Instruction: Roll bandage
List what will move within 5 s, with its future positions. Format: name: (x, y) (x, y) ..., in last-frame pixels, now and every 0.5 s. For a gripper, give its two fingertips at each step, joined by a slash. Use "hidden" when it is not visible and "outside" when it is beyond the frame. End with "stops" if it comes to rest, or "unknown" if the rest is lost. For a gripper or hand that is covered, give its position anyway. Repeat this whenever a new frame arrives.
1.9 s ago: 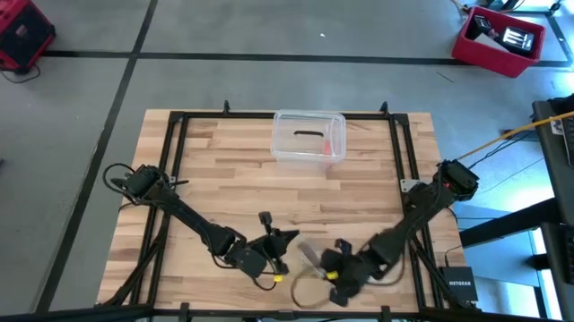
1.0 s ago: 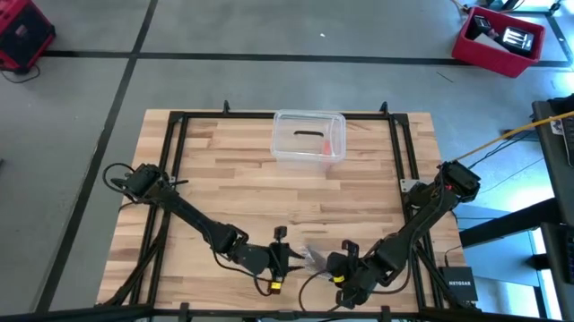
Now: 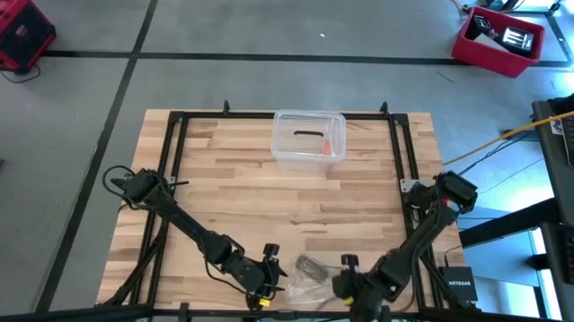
clear plastic bag with bandage: (311, 279) (309, 277) (304, 270) (302, 261) (301, 253) (300, 246) (299, 246) (296, 246) (295, 244) (307, 245) (311, 246)
robot's left gripper: (287, 276)/(284, 288) (289, 272)/(286, 283) (290, 269)/(288, 280) (292, 266)/(290, 278) (289, 254)/(288, 265) (287, 256)/(287, 262) (288, 258)/(288, 258) (288, 258)/(288, 258) (288, 257)/(288, 257) (284, 256)/(284, 256) (283, 256)/(283, 256)
robot's right gripper: (337, 296)/(337, 286) (331, 296)/(330, 287) (321, 286)/(320, 280) (319, 267)/(319, 266) (312, 266)/(312, 266) (311, 264)/(311, 264) (312, 272)/(312, 263) (292, 266)/(293, 260) (298, 262)/(298, 261) (317, 265)/(317, 263) (326, 265)/(326, 263)

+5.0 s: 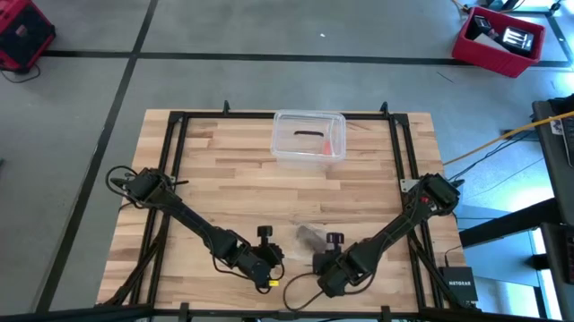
robot's left gripper: (283, 256)/(283, 256) (286, 246)/(285, 254) (278, 190)/(279, 199) (268, 175)/(270, 184) (268, 175)/(270, 184) (268, 174)/(270, 183) (262, 134)/(265, 140) (259, 129)/(265, 135) (263, 131)/(269, 137) (270, 135)/(275, 141) (272, 135)/(277, 141)
robot's right gripper: (326, 265)/(326, 263) (329, 266)/(328, 252) (314, 199)/(313, 185) (310, 136)/(313, 123) (311, 135)/(312, 129) (323, 135)/(325, 127) (346, 137)/(352, 129) (343, 143)/(348, 137) (339, 143)/(344, 138) (337, 143)/(342, 139) (339, 137)/(344, 133)

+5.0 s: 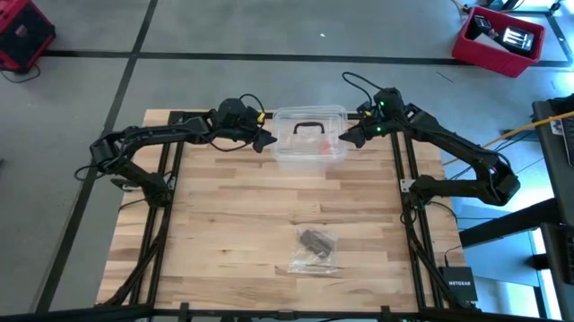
clear plastic bag with bandage: (314, 250) (314, 250) (314, 250) (314, 250) (314, 250) (314, 250) (314, 250) (314, 250) (314, 250) (314, 229) (315, 176)
clear lid with black handle: (309, 132) (309, 132) (309, 136) (291, 171) (265, 185) (261, 190) (260, 194) stops
robot's left gripper: (272, 135)/(277, 141) (276, 136)/(280, 143) (259, 126)/(261, 137) (247, 146)/(249, 158) (243, 154)/(246, 167) (243, 157)/(245, 169) (243, 159)/(245, 171) (246, 168)/(247, 180) (246, 168)/(248, 180) (246, 169)/(247, 182) (239, 164)/(241, 176)
robot's right gripper: (339, 137)/(344, 133) (331, 136)/(332, 134) (332, 139)/(332, 138) (312, 176)/(312, 176) (282, 188)/(282, 187) (281, 199)/(280, 191) (297, 208)/(294, 193) (338, 273)/(330, 258) (324, 273)/(320, 261) (312, 271)/(312, 268) (309, 193)/(310, 192)

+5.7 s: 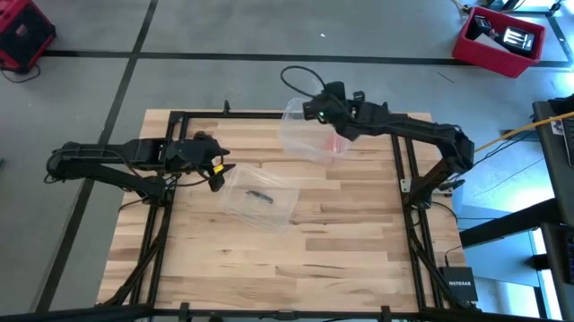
clear plastic bag with bandage: (317, 101) (316, 111) (319, 120) stops
robot's left gripper: (230, 153)/(235, 165) (230, 153)/(235, 164) (230, 153)/(235, 164) (230, 153)/(235, 164) (230, 153)/(235, 164) (230, 153)/(236, 164) (230, 154)/(235, 166) (230, 154)/(235, 166) (233, 155)/(238, 167) (228, 161)/(233, 173) (216, 173)/(223, 182)
robot's right gripper: (327, 95)/(328, 94) (331, 102)/(332, 102) (329, 119)/(330, 119) (325, 125)/(326, 125) (323, 131)/(324, 131) (318, 128)/(329, 129) (294, 126)/(304, 121) (289, 117)/(298, 113) (310, 120)/(319, 115) (305, 129)/(313, 119) (292, 203)/(295, 191)

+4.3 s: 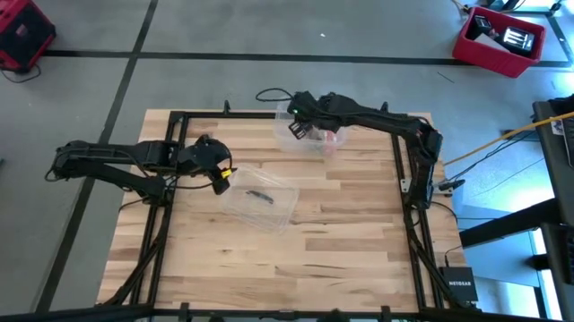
clear lid with black handle: (259, 197) (259, 197) (259, 197) (259, 197) (259, 198) (259, 200) (257, 211) (257, 223) (256, 205) (256, 188) (256, 187)
robot's left gripper: (231, 157)/(237, 168) (220, 169)/(226, 178) (215, 173)/(222, 181) (219, 182)/(225, 190) (226, 190)/(231, 198) (230, 193)/(234, 201) (219, 198)/(218, 207) (224, 177)/(225, 188) (219, 161)/(220, 175) (255, 167)/(255, 183) (258, 181)/(256, 199)
robot's right gripper: (306, 117)/(315, 110) (297, 175)/(301, 163) (285, 214)/(291, 205) (292, 214)/(298, 208) (285, 213)/(291, 207) (281, 214)/(284, 208) (288, 213)/(288, 211) (282, 229)/(282, 227) (284, 224)/(284, 223) (284, 197)/(284, 196) (285, 199)/(284, 198)

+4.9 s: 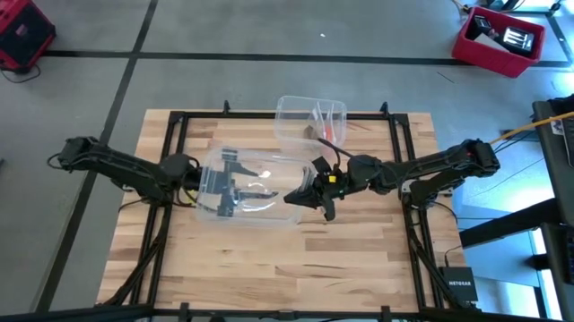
clear lid with black handle: (256, 187) (256, 189) (256, 189) (255, 190) (255, 190) (256, 194) (255, 190) (255, 188) (255, 190) (256, 200) (256, 201)
robot's left gripper: (260, 179)/(258, 196) (255, 184)/(253, 201) (257, 192)/(257, 193) (259, 190)/(258, 198) (257, 194)/(252, 210) (259, 176)/(259, 191) (257, 188)/(255, 204) (256, 189)/(254, 200) stops

